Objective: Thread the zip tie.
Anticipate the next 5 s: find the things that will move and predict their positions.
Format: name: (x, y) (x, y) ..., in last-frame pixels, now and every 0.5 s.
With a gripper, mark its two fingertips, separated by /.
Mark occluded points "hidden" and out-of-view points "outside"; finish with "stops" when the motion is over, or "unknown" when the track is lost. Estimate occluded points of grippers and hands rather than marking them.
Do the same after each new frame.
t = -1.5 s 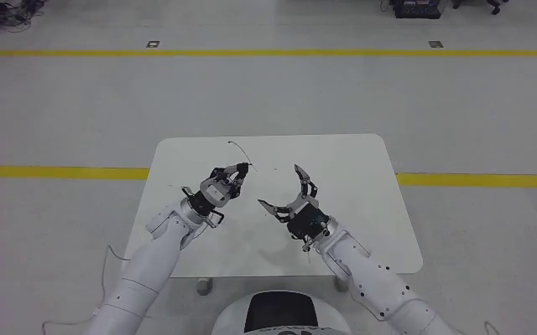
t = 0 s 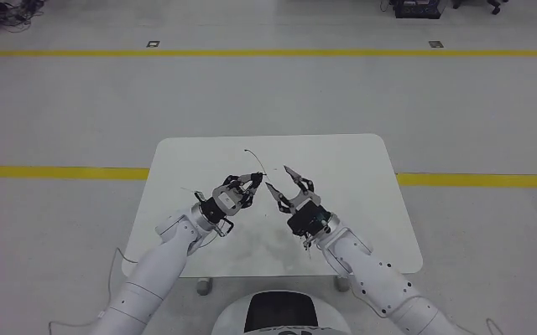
thin black zip tie: (259, 162) (259, 162) (259, 162) (260, 167) (263, 171) (268, 172) (272, 173) (275, 174) (277, 174) (279, 174) (274, 180)
robot's right gripper: (265, 185)/(287, 164) (265, 182)/(275, 173) (266, 179)/(270, 175) (271, 177)/(271, 176) (277, 175)/(277, 175) (281, 175)/(281, 174) (286, 174)/(287, 174) (290, 175)/(290, 175) (292, 175)/(292, 174) (294, 175)/(294, 175) (296, 176)/(296, 176)

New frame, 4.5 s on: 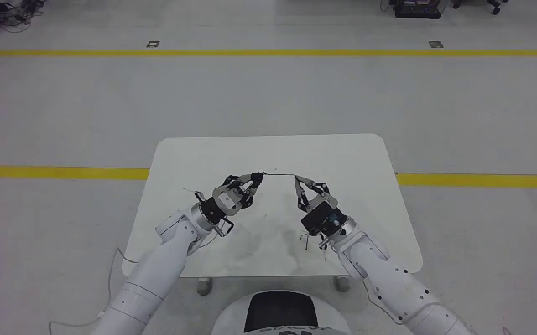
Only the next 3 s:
thin black zip tie: (279, 174) (274, 180) (268, 186) (265, 190) stops
robot's right gripper: (294, 175)/(294, 175) (296, 176)/(296, 176) (302, 175)/(302, 175) (298, 183)/(312, 172) (304, 190)/(351, 163) stops

